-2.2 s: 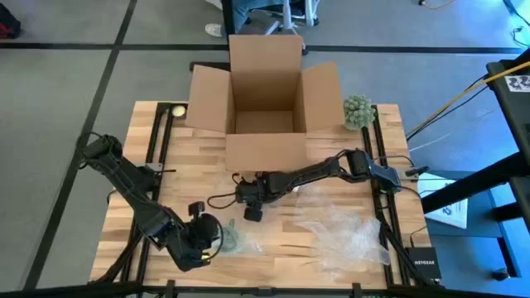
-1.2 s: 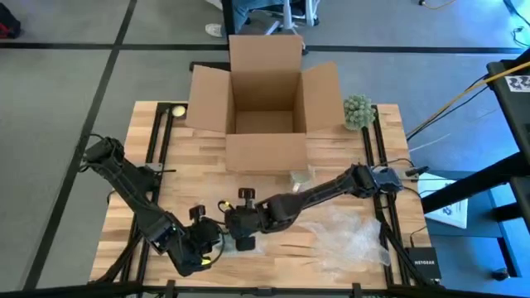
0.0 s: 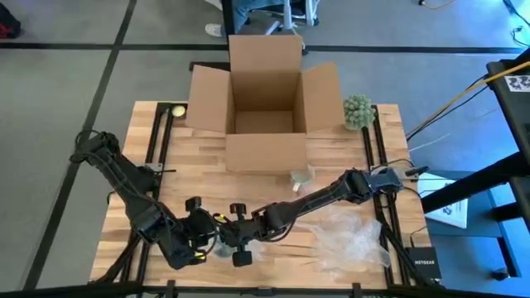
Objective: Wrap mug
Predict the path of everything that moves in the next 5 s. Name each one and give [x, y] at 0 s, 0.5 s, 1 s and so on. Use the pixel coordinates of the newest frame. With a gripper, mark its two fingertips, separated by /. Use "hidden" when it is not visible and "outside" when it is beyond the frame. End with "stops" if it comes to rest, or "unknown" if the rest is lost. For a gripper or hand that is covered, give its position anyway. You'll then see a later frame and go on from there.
left gripper: [217, 232]/[218, 237] [216, 247]/[214, 254] [215, 263]/[211, 271] [195, 273]/[190, 282] [190, 204]/[192, 213] [214, 215]/[216, 223] [229, 237]/[229, 249] [230, 238]/[229, 249] stops
right gripper: [218, 234]/[219, 243] [218, 236]/[219, 244] [219, 238]/[220, 245] [219, 238]/[220, 245] [219, 240]/[220, 246] [220, 244]/[221, 250] [221, 246]/[222, 252] [221, 247]/[222, 253] [220, 247]/[221, 254] [238, 246]/[240, 256] [249, 247]/[253, 261]

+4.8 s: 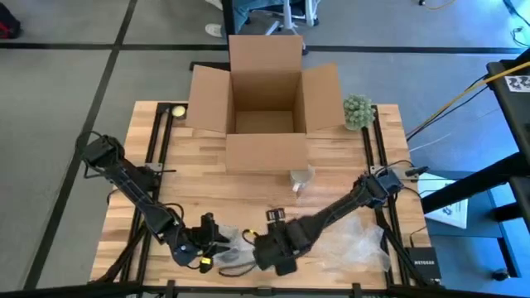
clear bubble wrap sheet: [234, 247] [231, 246] [227, 246] stops
left gripper: [230, 241]/[230, 248] [231, 241]/[231, 248] [230, 239]/[229, 248] [230, 237]/[229, 250] [234, 237]/[231, 251] [238, 243]/[235, 255] [233, 246]/[231, 256] [228, 250]/[226, 256] [201, 223]/[201, 229] [214, 233]/[213, 243] [222, 246]/[223, 256]
right gripper: [251, 244]/[254, 257] [241, 248]/[244, 262] [227, 245]/[230, 257] [224, 244]/[226, 253] [227, 249]/[229, 256] stops

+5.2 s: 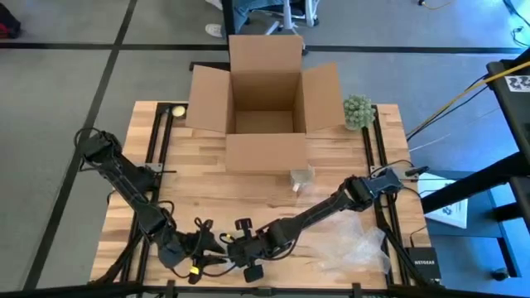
left gripper: [225, 252]/[227, 261] [229, 251]/[228, 260] [231, 251]/[229, 259] [226, 245]/[223, 255] [221, 236]/[217, 249] [226, 241]/[223, 254] [232, 246]/[229, 259] [235, 246]/[231, 260] [235, 244]/[231, 258] stops

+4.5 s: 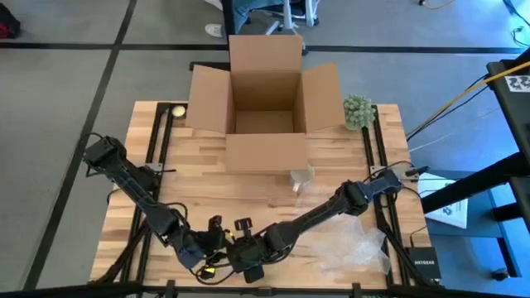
right gripper: [225, 250]/[228, 258] [230, 252]/[233, 261] [234, 254]/[237, 264] [235, 251]/[238, 262] [232, 247]/[235, 256] [232, 248]/[234, 257] [232, 249]/[234, 257] [232, 249]/[233, 256] [230, 248]/[232, 255] [239, 240]/[242, 251] [244, 246]/[248, 258]

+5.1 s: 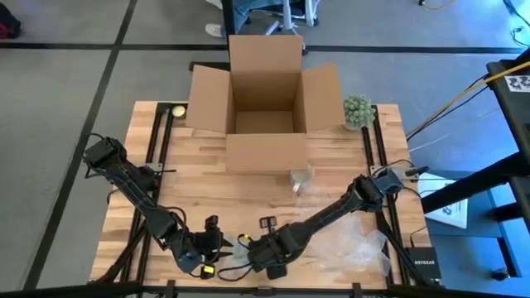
left gripper: [234, 246]/[233, 253] [235, 238]/[234, 246] [224, 243]/[222, 252] [213, 249]/[210, 257] [215, 244]/[213, 253] [227, 241]/[224, 250] [235, 240]/[233, 249] stops
right gripper: [245, 248]/[248, 260] [236, 247]/[238, 256] [236, 247]/[237, 255] [235, 247]/[237, 254] [239, 243]/[240, 253] [233, 244]/[234, 253] [230, 244]/[231, 251] [227, 243]/[228, 249] stops

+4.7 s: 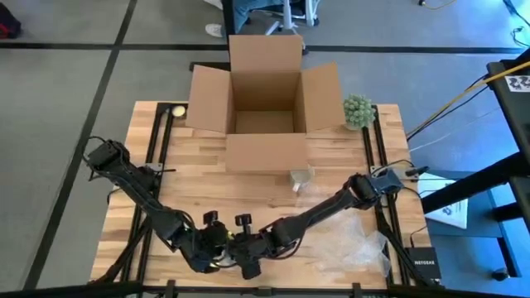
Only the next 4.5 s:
left gripper: [232, 238]/[230, 247] [232, 239]/[230, 249] [233, 241]/[230, 251] [234, 242]/[230, 252] [234, 242]/[231, 252] [234, 242]/[231, 252] [234, 242]/[231, 252] [234, 243]/[232, 253] [229, 252]/[229, 262] [239, 243]/[238, 252]
right gripper: [226, 243]/[227, 250] [225, 243]/[227, 250] [225, 243]/[226, 249] [224, 243]/[226, 250] [225, 246]/[227, 253] [225, 249]/[227, 256] [226, 250]/[228, 258] [230, 246]/[232, 256] [244, 241]/[247, 252] [245, 245]/[247, 258]

